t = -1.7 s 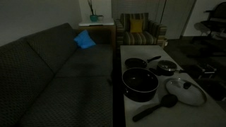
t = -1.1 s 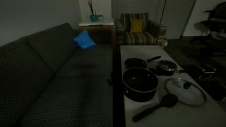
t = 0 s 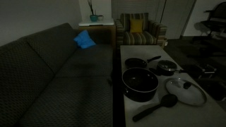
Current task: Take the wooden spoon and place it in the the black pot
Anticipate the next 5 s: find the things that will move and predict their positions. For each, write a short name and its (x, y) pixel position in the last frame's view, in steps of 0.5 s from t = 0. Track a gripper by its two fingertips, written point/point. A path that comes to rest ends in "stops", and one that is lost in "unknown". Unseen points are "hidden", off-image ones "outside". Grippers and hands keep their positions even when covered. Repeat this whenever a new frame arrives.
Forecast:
gripper: outside outside outside outside outside (225, 52)/(204, 57) (223, 51)/(198, 56) (203, 63)/(178, 66) (191, 71)/(168, 74) (187, 71)/(165, 73) (165, 77)/(146, 73)

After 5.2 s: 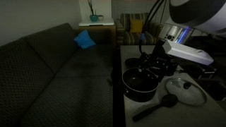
gripper: (158, 80)/(140, 76) (152, 83)/(135, 79) (151, 94)/(134, 90) (146, 108)/(130, 103) (146, 110)/(130, 105) (149, 111)/(133, 105) (153, 111)/(137, 104) (153, 111)/(137, 104) (153, 112)/(137, 105) (159, 116)/(142, 110) (161, 117)/(144, 111)

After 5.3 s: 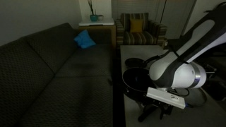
black cooking spoon: (156, 105) (155, 108) (153, 108) (153, 107) (157, 102) (158, 98) (157, 92) (149, 84) (145, 81) (145, 81) (144, 82)
gripper: (161, 118)/(145, 111) (157, 116)/(150, 113) (154, 115)/(152, 114) (154, 113)/(152, 112) (158, 108)/(155, 107) (159, 105)/(157, 104) (157, 97)/(155, 96) (150, 89)/(148, 88) (141, 84)/(139, 83) (146, 90)/(144, 89) (143, 94)/(141, 93)

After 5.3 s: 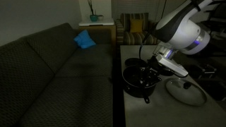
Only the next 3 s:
black cooking spoon: (143, 83) (145, 85) (144, 87) (142, 84) (140, 82) stops
gripper: (142, 88)/(140, 88) (145, 90)/(143, 89) (144, 93)/(143, 92) (142, 88)/(140, 87) (145, 85)/(137, 81) (146, 87)/(133, 79) (150, 89)/(135, 82)

